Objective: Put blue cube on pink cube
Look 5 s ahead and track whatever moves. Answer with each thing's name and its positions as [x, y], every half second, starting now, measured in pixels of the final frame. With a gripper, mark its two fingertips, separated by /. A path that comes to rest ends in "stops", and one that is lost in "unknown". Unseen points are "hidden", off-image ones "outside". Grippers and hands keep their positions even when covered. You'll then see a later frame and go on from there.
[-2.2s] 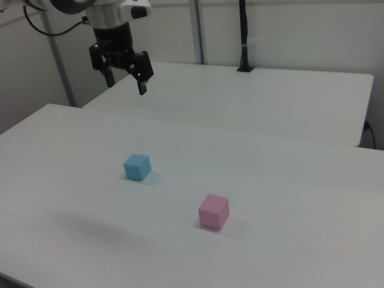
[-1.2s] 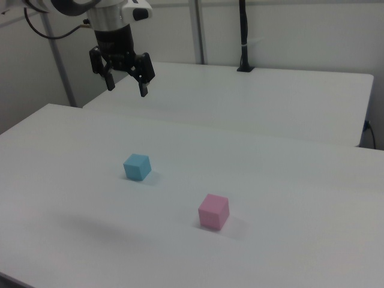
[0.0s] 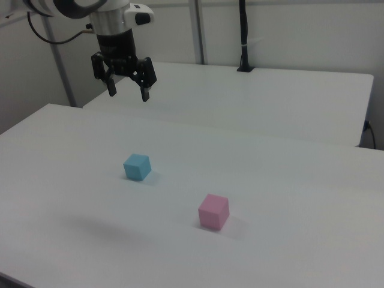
blue cube: [137, 167] [137, 167] [137, 167] [137, 167] [137, 167] [137, 167] [137, 167] [139, 167] [139, 166] [140, 151] [148, 141]
gripper: [146, 100]/[116, 95] [150, 110]/[121, 105] [145, 118]/[118, 113] [141, 132]/[117, 127] [144, 145]/[120, 141] [145, 156]/[122, 153] [145, 162]/[123, 160] [146, 169]/[127, 168] [144, 171]/[129, 170] [145, 156]/[130, 155] [146, 135]/[132, 134]

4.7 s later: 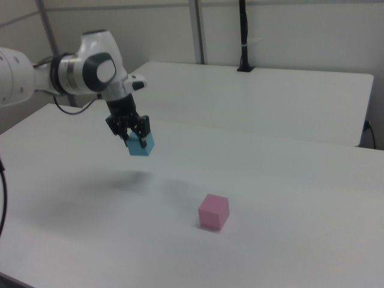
blue cube: [140, 143] [154, 140] [168, 137] [182, 139] [195, 157] [209, 175] [219, 189] [217, 192] [215, 194] [214, 196] [213, 197]
gripper: [144, 147]/[130, 146] [148, 129]/[134, 128] [162, 131]/[147, 129] [191, 145]/[172, 144] [217, 172]/[198, 167] [224, 187]/[205, 182] [226, 196]/[208, 191] [224, 199]/[206, 194] [220, 202]/[202, 197] [219, 202]/[202, 197] [223, 200]/[196, 193]

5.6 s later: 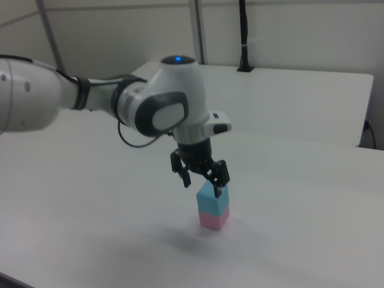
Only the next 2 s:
gripper: [218, 196]/[190, 187] [188, 147]/[165, 136] [159, 118]/[136, 109] [156, 112]/[130, 106] [154, 112]/[129, 106]

